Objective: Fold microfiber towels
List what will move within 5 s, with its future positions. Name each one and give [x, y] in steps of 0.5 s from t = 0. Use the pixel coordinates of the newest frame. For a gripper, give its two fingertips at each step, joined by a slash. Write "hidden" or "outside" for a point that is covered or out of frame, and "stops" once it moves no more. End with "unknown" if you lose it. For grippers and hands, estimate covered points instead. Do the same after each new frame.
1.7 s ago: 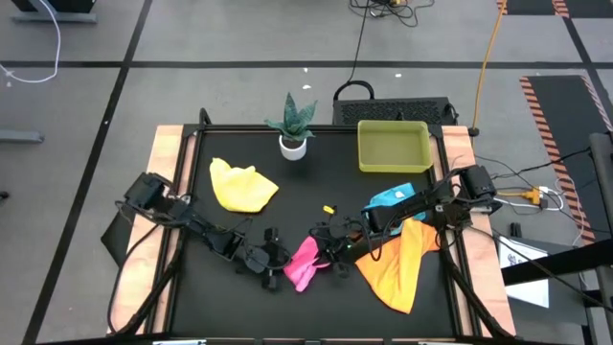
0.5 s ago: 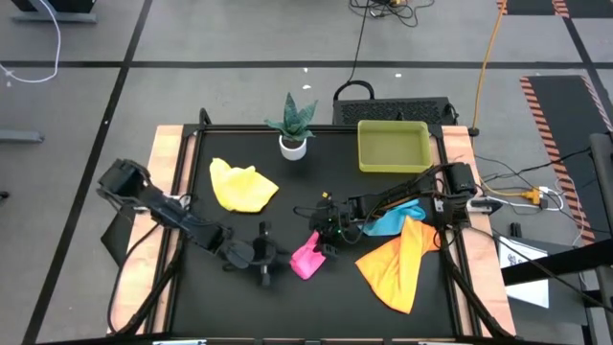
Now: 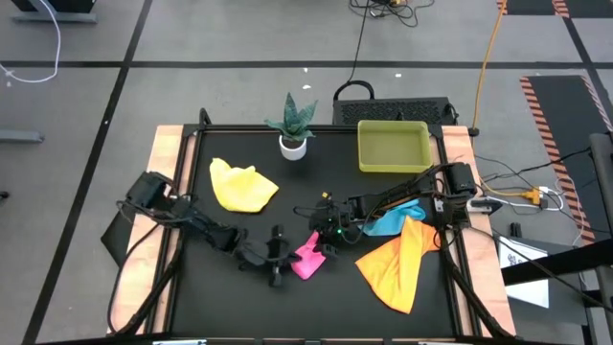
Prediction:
left gripper: [302, 260]/[302, 256] [297, 259]/[297, 255] [294, 259]/[294, 255] [294, 258]/[294, 253] [300, 259]/[299, 255] [304, 263]/[304, 259] [305, 266]/[305, 262] [305, 267]/[305, 263] [305, 268]/[305, 265] [295, 272]/[290, 254] [306, 255]/[306, 251]
right gripper: [314, 251]/[313, 245] [314, 240]/[312, 235] [312, 248]/[309, 232] [309, 251]/[307, 237] [307, 247]/[307, 242] [311, 243]/[310, 239] [316, 234]/[315, 229] [318, 237]/[318, 232] [320, 242]/[320, 239] [323, 252]/[323, 248] [317, 261]/[327, 245]

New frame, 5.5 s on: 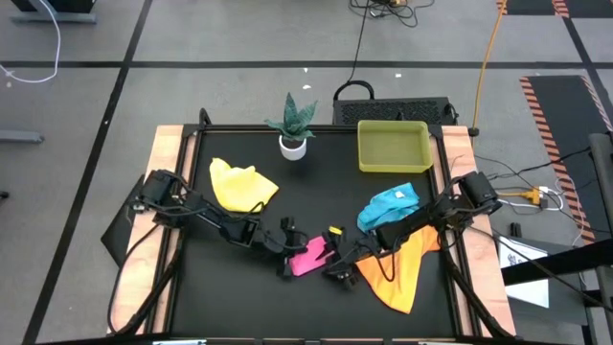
pink towel: [310, 256] [310, 256] [311, 255] [319, 238] [329, 218] [340, 197] [352, 174] [365, 152] [373, 142] [374, 150] [377, 159]
green plastic tray: [394, 146] [394, 146] [394, 146] [394, 146] [394, 146] [394, 146] [393, 148] [393, 150] [393, 154] [393, 159] [394, 161]
left gripper: [307, 252]/[307, 248] [307, 252]/[307, 248] [307, 252]/[307, 248] [302, 251]/[302, 246] [296, 249]/[296, 244] [290, 248]/[290, 242] stops
right gripper: [320, 273]/[315, 259] [318, 271]/[313, 256] [316, 266]/[311, 254] [325, 248]/[322, 238] [337, 226]/[334, 218] [348, 204]/[347, 198] [357, 183]/[355, 178] [365, 163]/[364, 157] [370, 153]/[369, 147] [372, 159]/[371, 153] [368, 159]/[366, 150]

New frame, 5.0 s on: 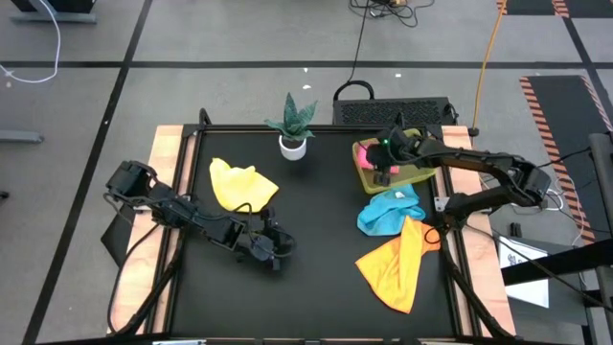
pink towel: [377, 159] [377, 160] [376, 160] [374, 157] [372, 151] [372, 149] stops
left gripper: [290, 248]/[290, 242] [290, 248]/[290, 242] [290, 248]/[290, 242] [290, 248]/[290, 242] [290, 248]/[290, 242] [290, 248]/[290, 242] [290, 248]/[290, 242] [291, 250]/[290, 243] [291, 253]/[290, 244] [290, 257]/[290, 244] [291, 262]/[292, 244]
right gripper: [368, 159]/[366, 150] [364, 160]/[362, 150] [374, 163]/[371, 148] [380, 161]/[377, 146] [379, 156]/[376, 144] [371, 157]/[369, 144] [368, 157]/[366, 143] [375, 179]/[374, 165] [384, 207]/[384, 194] [384, 218]/[385, 207] [364, 213]/[365, 207]

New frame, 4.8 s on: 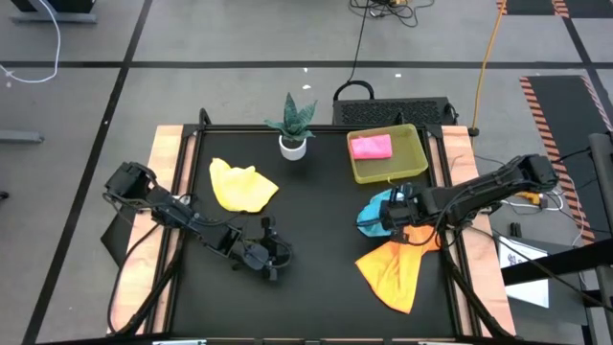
blue towel: [390, 211] [369, 208] [359, 215] [354, 220] [353, 220] [353, 220] [353, 220] [349, 221] [342, 222] [332, 235] [310, 273]
left gripper: [289, 261]/[289, 244] [294, 264]/[296, 243] [298, 273]/[299, 257] [306, 276]/[306, 259] [316, 269]/[315, 251] [318, 262]/[319, 243] [321, 255]/[320, 246] [315, 248]/[314, 243] [304, 241]/[304, 237] [285, 240]/[285, 236] [246, 243]/[246, 239]
right gripper: [380, 218]/[381, 210] [340, 207]/[340, 202] [324, 234]/[324, 229] [318, 257]/[318, 252] [316, 256]/[316, 251] [321, 269]/[321, 255] [340, 267]/[341, 251] [349, 261]/[351, 248] [352, 254]/[353, 246] [359, 253]/[359, 248] [371, 258]/[371, 253]

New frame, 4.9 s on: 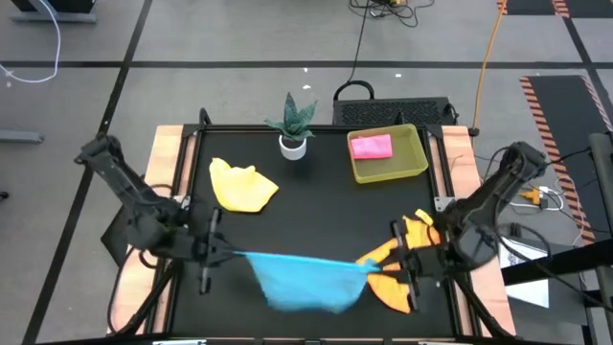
blue towel: [310, 281] [306, 241] [309, 206] [304, 252] [304, 227] [308, 222] [311, 240] [312, 246] [312, 234] stops
left gripper: [243, 255]/[243, 251] [259, 195]/[258, 191] [257, 209]/[257, 205] [240, 238]/[240, 234] [254, 182]/[252, 178] [259, 231]/[258, 227] [263, 276]/[264, 272] [266, 267]/[267, 264] [270, 224]/[270, 220] [272, 217]/[272, 213] [275, 210]/[275, 207]
right gripper: [375, 271]/[375, 266] [355, 203]/[355, 198] [362, 217]/[362, 213] [365, 257]/[365, 253] [356, 194]/[357, 189] [356, 240]/[356, 235] [354, 281]/[354, 277] [351, 267]/[351, 263] [347, 220]/[347, 216] [347, 217]/[347, 213] [350, 212]/[350, 208]

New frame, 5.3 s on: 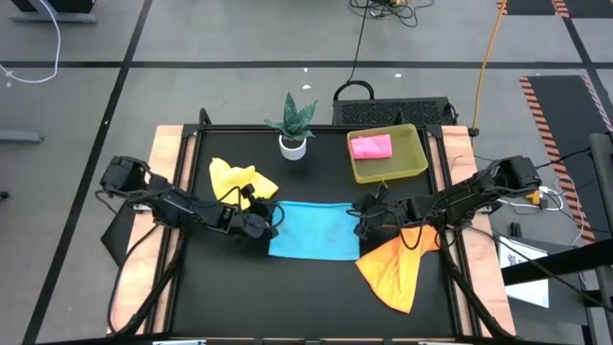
left gripper: [279, 206]/[278, 202] [284, 206]/[284, 202] [285, 206]/[283, 199] [289, 205]/[287, 199] [287, 206]/[284, 196] [286, 203]/[283, 196] [285, 201]/[283, 196] [288, 201]/[285, 195] [293, 213]/[290, 203] [292, 221]/[291, 215] [294, 231]/[293, 221]
right gripper: [351, 208]/[351, 204] [346, 205]/[346, 201] [352, 206]/[353, 199] [348, 201]/[348, 195] [351, 203]/[351, 197] [350, 205]/[350, 199] [349, 212]/[350, 205] [347, 240]/[355, 223] [341, 252]/[348, 237] [343, 244]/[344, 239] [336, 249]/[337, 245]

